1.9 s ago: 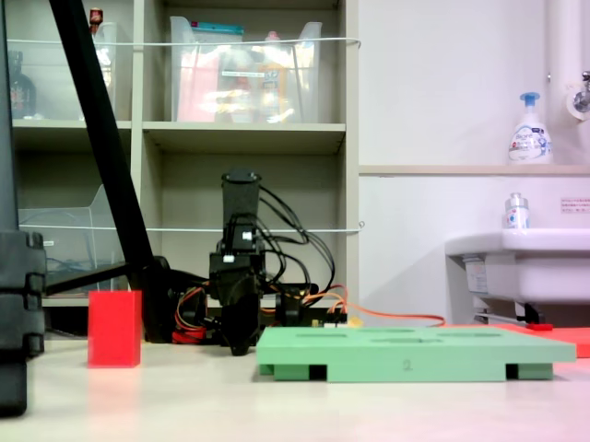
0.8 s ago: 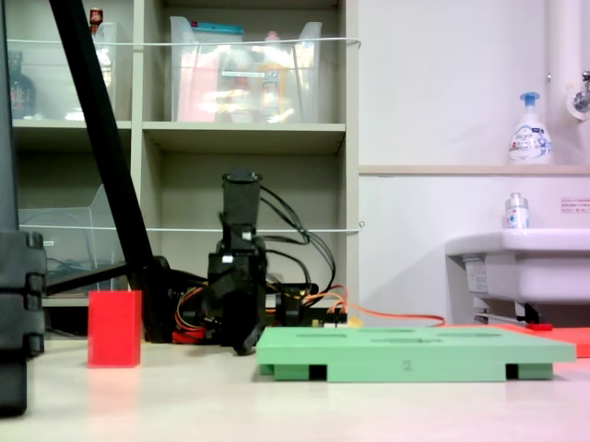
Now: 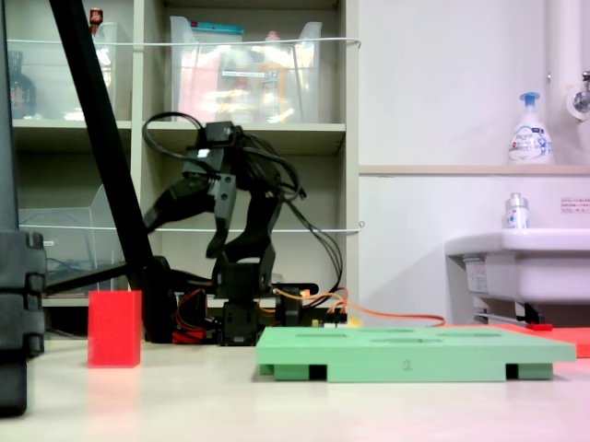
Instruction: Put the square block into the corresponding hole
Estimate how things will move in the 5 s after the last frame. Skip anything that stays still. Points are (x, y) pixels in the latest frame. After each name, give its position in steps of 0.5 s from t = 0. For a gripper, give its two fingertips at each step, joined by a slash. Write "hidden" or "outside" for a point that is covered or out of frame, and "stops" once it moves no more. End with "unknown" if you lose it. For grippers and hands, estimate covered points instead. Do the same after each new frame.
red square block: (114, 329) (114, 329) (114, 329) (114, 329) (114, 329) (114, 329) (114, 329) (114, 329) (116, 328) (109, 325) (96, 323)
black robot gripper: (146, 230)/(211, 257) (103, 212)/(183, 270) (90, 224)/(180, 285) (76, 238)/(170, 301) (60, 253)/(150, 321) (50, 269)/(146, 334) (46, 277)/(144, 339) (57, 299)/(143, 340) (74, 313)/(143, 335) (76, 312)/(137, 330) (70, 309)/(126, 325)

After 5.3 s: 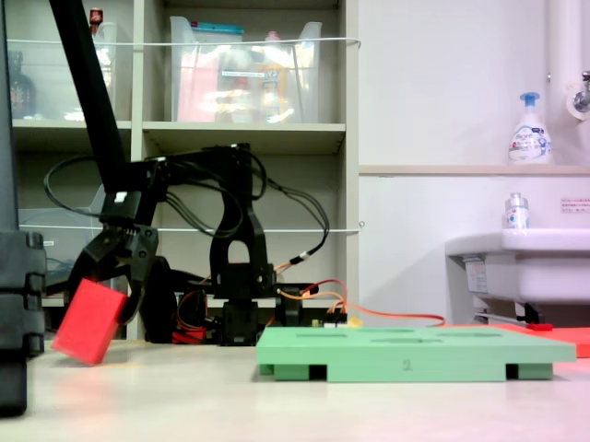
red square block: (89, 321) (125, 276) (191, 235) (275, 241) (307, 260) (307, 276) (309, 284) (315, 292) (318, 296) (322, 297) (326, 297)
black robot gripper: (67, 307)/(121, 323) (104, 264)/(156, 278) (167, 221)/(221, 233) (245, 233)/(303, 236) (279, 256)/(333, 254) (278, 272)/(333, 270) (280, 280)/(336, 279) (285, 287)/(342, 287) (288, 292)/(345, 290) (292, 291)/(348, 290) (296, 292)/(353, 291)

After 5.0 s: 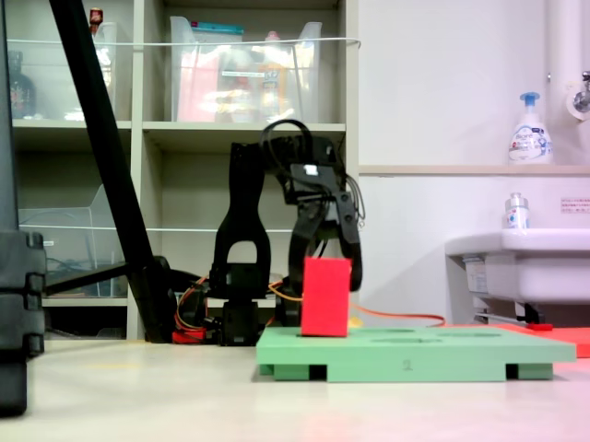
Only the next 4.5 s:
red square block: (326, 297) (324, 302) (324, 304) (324, 308) (324, 312) (323, 321) (320, 326) stops
black robot gripper: (296, 292)/(353, 291) (295, 298)/(351, 297) (295, 302)/(351, 301) (295, 306)/(351, 305) (294, 310)/(351, 308) (292, 319)/(349, 317) (277, 323)/(347, 328) (257, 303)/(346, 319) (243, 290)/(307, 305) (230, 295)/(242, 300)

